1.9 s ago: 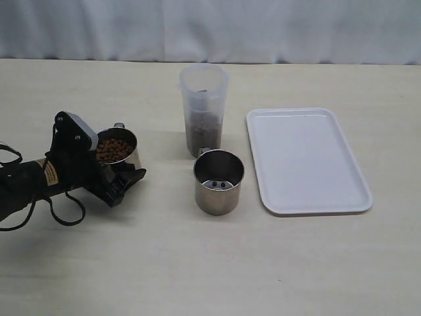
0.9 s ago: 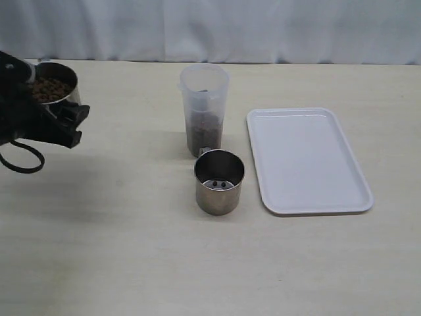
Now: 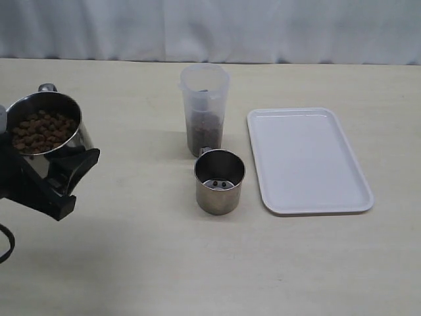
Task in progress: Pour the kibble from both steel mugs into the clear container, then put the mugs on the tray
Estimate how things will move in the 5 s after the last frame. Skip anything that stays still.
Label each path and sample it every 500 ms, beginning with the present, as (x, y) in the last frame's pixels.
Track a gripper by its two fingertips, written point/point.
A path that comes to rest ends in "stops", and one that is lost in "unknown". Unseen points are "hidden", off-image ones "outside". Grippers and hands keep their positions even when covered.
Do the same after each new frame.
steel mug one: (50, 137) (49, 133) (56, 104) (103, 50) (142, 37) (163, 32) (169, 31) (174, 31) (177, 30) (180, 29) (182, 30)
brown kibble: (43, 131) (43, 127) (51, 98) (103, 45) hidden hidden hidden hidden hidden hidden (198, 55)
robot's left gripper: (51, 126)/(88, 151) (61, 141)/(94, 171) (8, 76)/(52, 99) (69, 34)/(106, 61) (114, 21)/(142, 50) (140, 18)/(157, 53) (151, 17)/(164, 55) (157, 17)/(165, 56) (161, 8)/(166, 48) (168, 11)/(167, 51) (175, 15)/(169, 53)

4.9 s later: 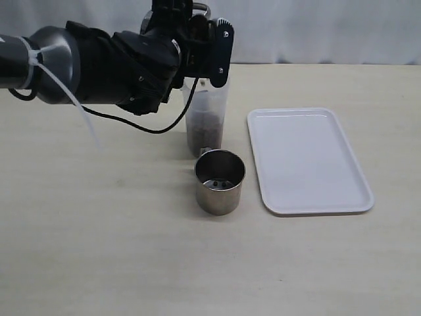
steel mug one: (182, 30) (182, 29) (182, 28) (185, 26) (188, 25) (188, 24) (190, 23) (193, 23) (191, 20) (188, 22) (185, 30)
brown kibble: (197, 53) (199, 64) (200, 76) (202, 85) (204, 93) (205, 102) (205, 105) (205, 104) (205, 103) hidden hidden
robot's left gripper: (174, 15)/(170, 53) (168, 6)/(162, 45) (173, 6)/(164, 44) (181, 5)/(169, 42) outside/(169, 34) outside/(167, 33) (193, 1)/(172, 34) (200, 3)/(175, 33) (201, 1)/(173, 29) (204, 14)/(173, 37) (201, 25)/(167, 47)

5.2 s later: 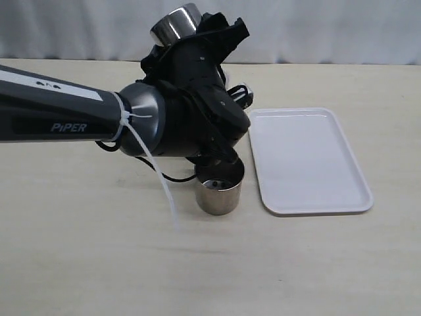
steel mug one: (184, 35) (183, 36) (190, 37) (185, 22) (168, 13) (307, 28) (341, 67) (339, 92) (334, 109) (313, 120) (303, 124)
robot's left gripper: (195, 24)/(161, 46) (190, 12)/(157, 36) (211, 37)/(176, 56) (201, 12)/(166, 35) outside/(153, 28) outside/(293, 41) (328, 66)/(351, 99) (321, 93)/(345, 118) (318, 103)/(341, 126) (301, 115)/(325, 132) (288, 108)/(317, 128)

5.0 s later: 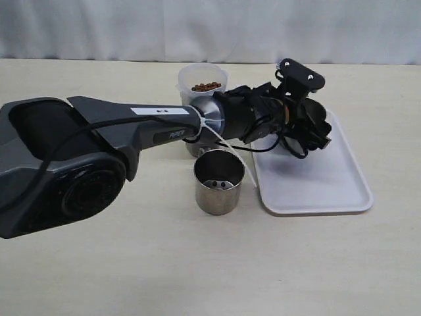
robot's left gripper: (288, 108)/(317, 128) (261, 12)/(297, 43) outside outside outside outside outside outside outside outside outside

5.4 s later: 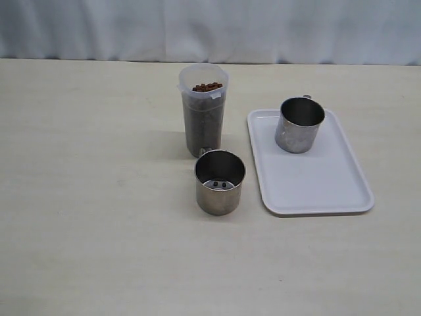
steel mug two: (219, 182) (219, 182) (219, 182) (219, 182) (219, 181) (220, 179) (220, 176) (250, 170) (277, 168) (301, 171) (315, 167)
robot's right gripper: outside outside outside (278, 171)/(302, 143) (219, 186)/(239, 155) (209, 188)/(230, 160) (207, 186)/(226, 163) (222, 183)/(242, 158) (280, 173)/(305, 153) (282, 178)/(307, 162) (344, 152)/(368, 147)

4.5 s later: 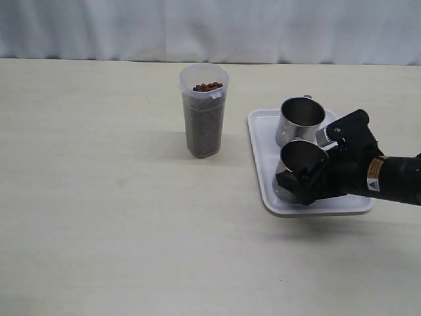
steel mug two: (301, 171) (315, 167) stops
robot's right gripper: (282, 178)/(307, 162) (344, 152)/(368, 147) outside outside outside outside outside outside outside outside outside

